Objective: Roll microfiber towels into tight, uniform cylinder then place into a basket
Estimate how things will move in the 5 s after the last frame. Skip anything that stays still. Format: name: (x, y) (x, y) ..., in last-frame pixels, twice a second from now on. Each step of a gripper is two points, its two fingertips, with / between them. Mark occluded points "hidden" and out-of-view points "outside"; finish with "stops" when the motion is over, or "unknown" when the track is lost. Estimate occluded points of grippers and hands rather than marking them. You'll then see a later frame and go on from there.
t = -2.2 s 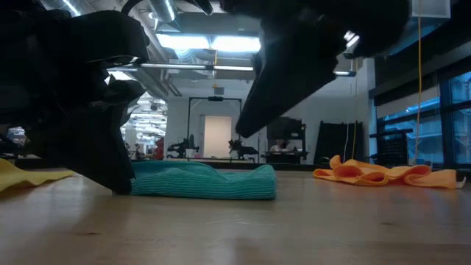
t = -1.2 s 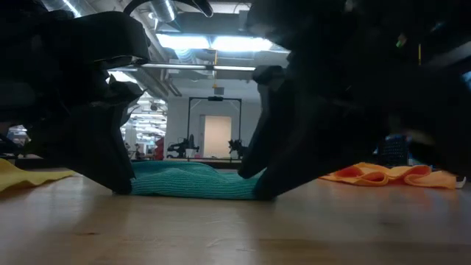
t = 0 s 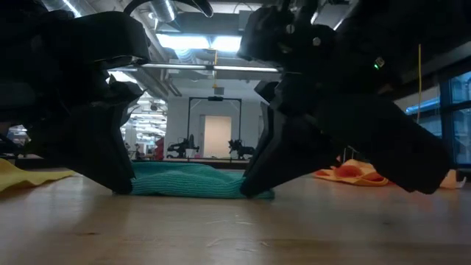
teal microfiber towel: (196, 182) (191, 181) (192, 182) (191, 188) (224, 170) (238, 172) (245, 172) (266, 172) (274, 168) (269, 170) (258, 174)
robot's left gripper: (124, 200)/(124, 200) (118, 191)/(118, 191) (102, 192)/(102, 192) (102, 172)/(102, 172) (141, 162)/(141, 162) (162, 157)/(162, 157) (158, 154)/(158, 154) (200, 152)/(200, 152) (216, 146)/(216, 146) (181, 152)/(181, 152) (177, 150)/(177, 150)
robot's right gripper: (244, 192)/(243, 190) (243, 194)/(242, 193) (229, 178)/(229, 178) (244, 184)/(244, 184) (272, 141)/(272, 142) (290, 154)/(290, 154) (325, 153)/(325, 154) (323, 163)/(323, 163) (329, 158)/(329, 158) (348, 168)/(348, 169) (328, 158)/(328, 159)

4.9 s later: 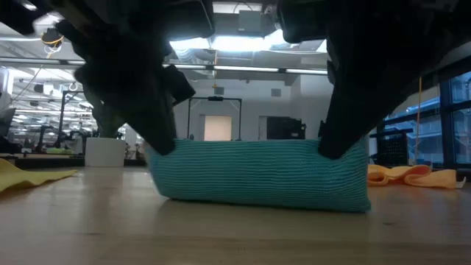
teal microfiber towel: (259, 174) (256, 174) (253, 171) (232, 162) (239, 174) (252, 181) (258, 184) (262, 186) (258, 184) (253, 182) (251, 181)
robot's left gripper: (171, 151)/(171, 151) (184, 148)/(184, 148) (178, 149)/(178, 149) (114, 142)/(114, 142) (127, 140)/(127, 140) (176, 147)/(176, 147) (203, 172)/(203, 172) (190, 186)/(190, 186) (175, 190)/(175, 190) stops
robot's right gripper: (330, 155)/(329, 156) (325, 168)/(325, 168) (328, 180)/(328, 180) (315, 122)/(315, 123) (310, 165)/(311, 165) (316, 196)/(316, 196) (318, 198)/(319, 198) (314, 198)/(314, 198) (301, 194)/(303, 193) (300, 174)/(303, 173) (263, 104)/(268, 109)

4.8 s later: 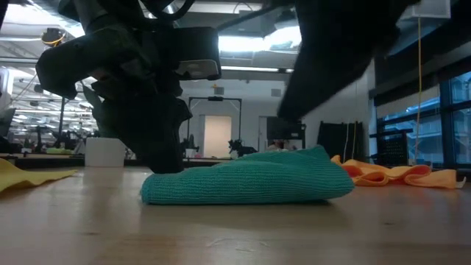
robot's left gripper: (173, 191)/(173, 191) (173, 192)/(173, 192) (173, 192)/(173, 192) (187, 186)/(182, 188) (168, 123)/(155, 123) (183, 150)/(166, 159) (183, 198)/(168, 210) (169, 213)/(167, 215) (162, 219)/(162, 219) stops
robot's right gripper: (284, 120)/(289, 122) (254, 148)/(257, 146) (272, 196)/(272, 190) (271, 195)/(271, 189) (272, 197)/(272, 191) (270, 198)/(270, 193) (269, 198)/(269, 193) (270, 198)/(270, 194) (276, 165)/(269, 160) (328, 181)/(307, 167) (341, 215)/(323, 197)

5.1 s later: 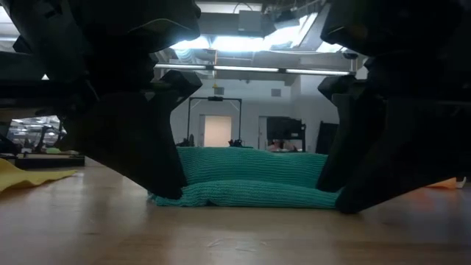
teal microfiber towel: (255, 179) (247, 177) (232, 177) (216, 177) (205, 177) (218, 175) (227, 174) (218, 176) (209, 178) (202, 177) (199, 171)
robot's left gripper: (162, 221)/(162, 221) (161, 222)/(161, 222) (149, 226)/(149, 226) (91, 201)/(91, 201) (71, 190)/(71, 190) (132, 134)/(132, 134) (119, 132)/(119, 132) (119, 140)/(119, 140) (126, 144)/(126, 144) (101, 152)/(101, 152) (93, 151)/(93, 151)
robot's right gripper: (338, 213)/(320, 196) (310, 199)/(308, 196) (319, 204)/(319, 203) (308, 171)/(308, 172) (303, 135)/(303, 136) (322, 138)/(322, 139) (334, 164)/(334, 165) (316, 148)/(316, 149) (281, 154)/(281, 154) (295, 151)/(295, 152) (271, 121)/(271, 122)

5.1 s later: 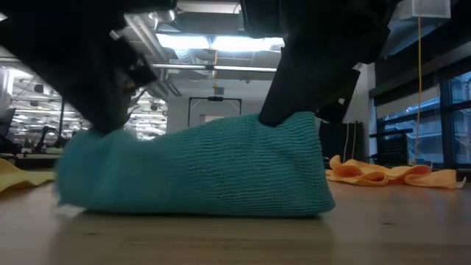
teal microfiber towel: (199, 170) (212, 173) (225, 175) (236, 178) (242, 182) (241, 184) (240, 184) (230, 183) (220, 183) (217, 183) (210, 181)
robot's left gripper: (114, 135)/(114, 135) (111, 127)/(111, 127) (147, 143)/(147, 143) (177, 153)/(177, 153) (180, 172)/(180, 172) (180, 172)/(180, 172) (178, 170)/(176, 172) (158, 179)/(154, 180) (144, 181)/(138, 181) stops
robot's right gripper: (269, 122)/(270, 122) (263, 129)/(263, 130) (274, 154)/(274, 155) (292, 168)/(292, 168) (296, 184)/(296, 184) (287, 182)/(290, 183) (278, 164)/(286, 170) (310, 124)/(301, 135) (320, 170)/(293, 151) (296, 216)/(273, 186) (264, 204)/(257, 179)

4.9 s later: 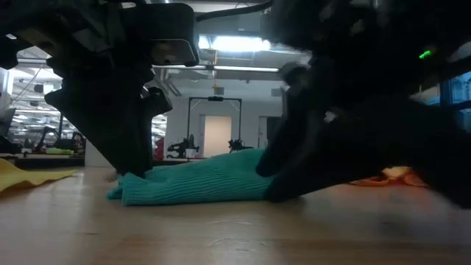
teal microfiber towel: (210, 180) (209, 183) (208, 183) (194, 186) (162, 181) (139, 154) (125, 149) (120, 145) (118, 144) (114, 145) (112, 144)
robot's left gripper: (146, 180)/(139, 181) (146, 180)/(139, 181) (148, 164)/(141, 163) (162, 122)/(157, 123) (147, 133)/(139, 135) (130, 141)/(118, 144) (108, 170)/(89, 175) (110, 168)/(91, 174) (99, 150)/(79, 155) (90, 54)/(71, 52) (138, 59)/(121, 59)
robot's right gripper: (268, 198)/(260, 174) (262, 210)/(258, 193) (263, 214)/(263, 213) (279, 211)/(279, 211) (281, 166)/(281, 166) (234, 99)/(234, 99) (211, 118)/(211, 118) (171, 106)/(171, 106) (167, 114)/(167, 114) (170, 116)/(170, 116) (171, 115)/(171, 115)

